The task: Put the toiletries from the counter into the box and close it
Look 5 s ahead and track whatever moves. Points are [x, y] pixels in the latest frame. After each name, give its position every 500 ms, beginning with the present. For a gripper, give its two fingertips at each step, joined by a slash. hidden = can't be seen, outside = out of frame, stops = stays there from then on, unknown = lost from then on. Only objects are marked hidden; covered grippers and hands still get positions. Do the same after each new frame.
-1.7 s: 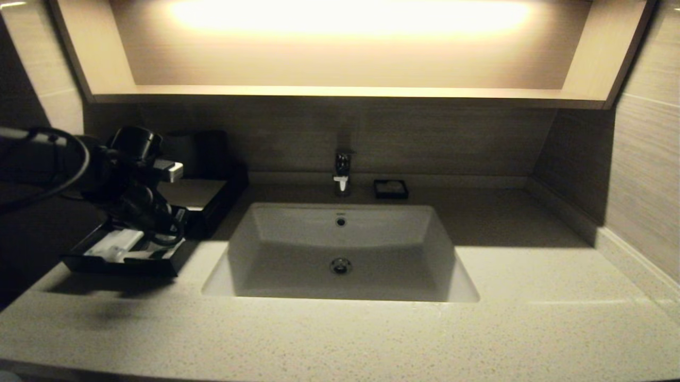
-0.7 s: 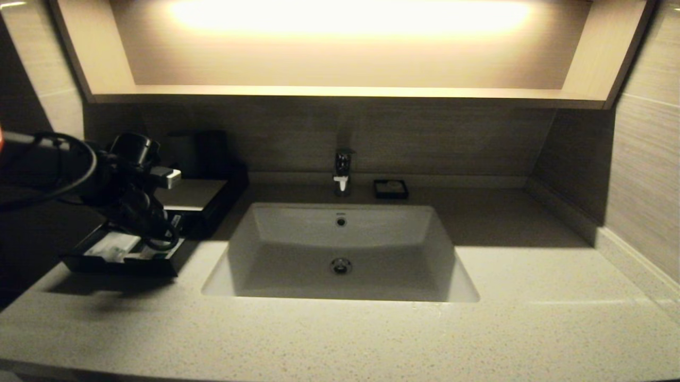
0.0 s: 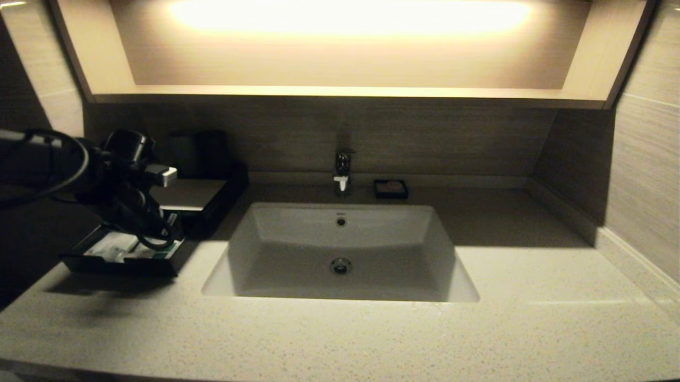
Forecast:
robot's left gripper: [142, 233]/[179, 240] [125, 225]/[173, 233] [119, 223]/[161, 230] [123, 238]/[124, 238] [106, 265]/[108, 265] [103, 273]/[105, 273] [111, 284]/[112, 284] [124, 291]/[126, 291] [140, 286]/[141, 286] [148, 281]/[150, 281] [151, 270]/[152, 271]

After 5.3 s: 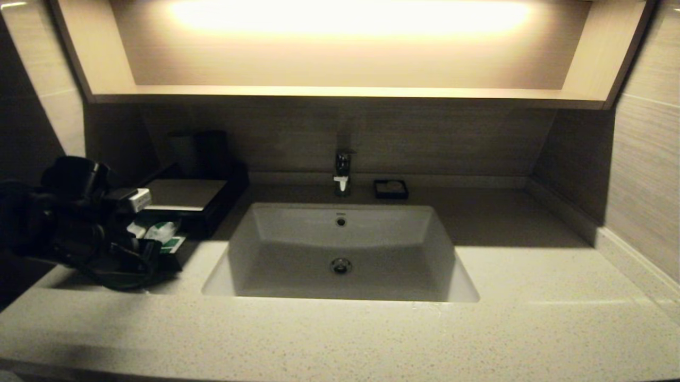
white toiletry packet: [158, 237] [165, 229] [171, 222] [173, 219] hidden hidden hidden hidden hidden hidden hidden
black box drawer: [140, 243] [147, 235] [154, 228] [158, 224] [162, 220] [164, 218] [165, 217] [166, 216] stops
robot's left gripper: [153, 266]/[154, 266] [158, 255]/[159, 256] [163, 244]/[164, 245] [174, 237]/[175, 238] [178, 237]/[179, 237] [180, 233]/[181, 233] [181, 232]/[182, 232] [182, 230]/[183, 230] stops

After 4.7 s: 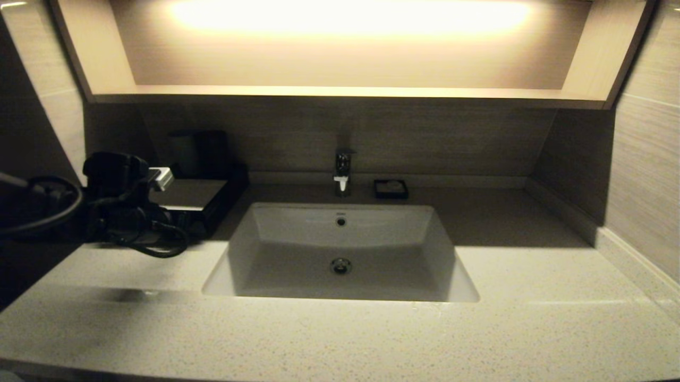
robot's left gripper: [183, 230]/[184, 230] [184, 227]/[186, 227] [185, 227]/[186, 227] [186, 228]/[187, 228] [186, 230]/[187, 230] [180, 229]/[181, 229] [161, 221]/[162, 221] [148, 203]/[149, 203] [176, 187]/[177, 188] [158, 192]/[160, 192] [97, 202]/[99, 202]

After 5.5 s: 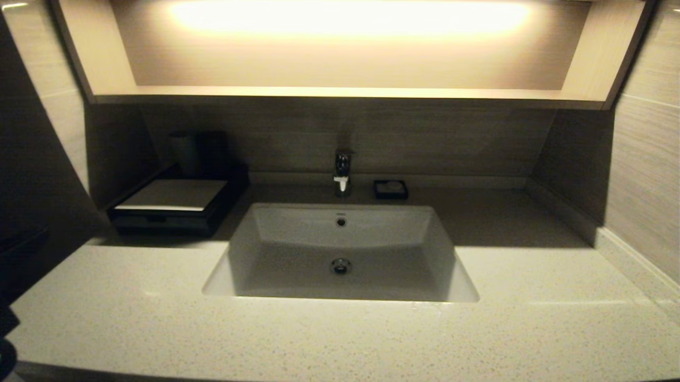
robot's left gripper: [47, 233]/[49, 233] [12, 293]/[14, 294] outside outside outside outside outside stops

